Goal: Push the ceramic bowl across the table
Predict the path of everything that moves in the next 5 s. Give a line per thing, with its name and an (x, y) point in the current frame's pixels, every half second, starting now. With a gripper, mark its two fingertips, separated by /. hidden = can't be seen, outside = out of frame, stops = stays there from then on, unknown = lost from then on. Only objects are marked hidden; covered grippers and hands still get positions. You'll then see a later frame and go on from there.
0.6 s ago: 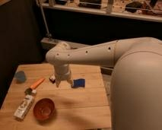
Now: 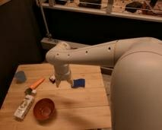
red-brown ceramic bowl: (44, 109) (44, 109) (44, 109) (44, 109) (44, 109) (44, 109) (44, 109) (44, 109) (43, 112) (41, 117) (38, 123)
robot's right gripper: (57, 85)/(73, 83) (57, 85)/(73, 83) (57, 85)/(73, 83) (57, 85)/(73, 83) (57, 85)/(73, 83) (56, 84)/(71, 82) (59, 87)/(64, 85) (58, 89)/(59, 89) (55, 93)/(56, 92) (44, 103)/(45, 103) (35, 112)/(36, 111)

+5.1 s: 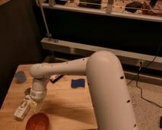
robot's right gripper: (35, 113)/(36, 112) (41, 107)/(41, 106) (46, 95)/(47, 95) (47, 90)/(48, 89) (45, 102)/(46, 101) (42, 112)/(43, 111) (37, 116)/(38, 115) (37, 107)/(39, 106) stops

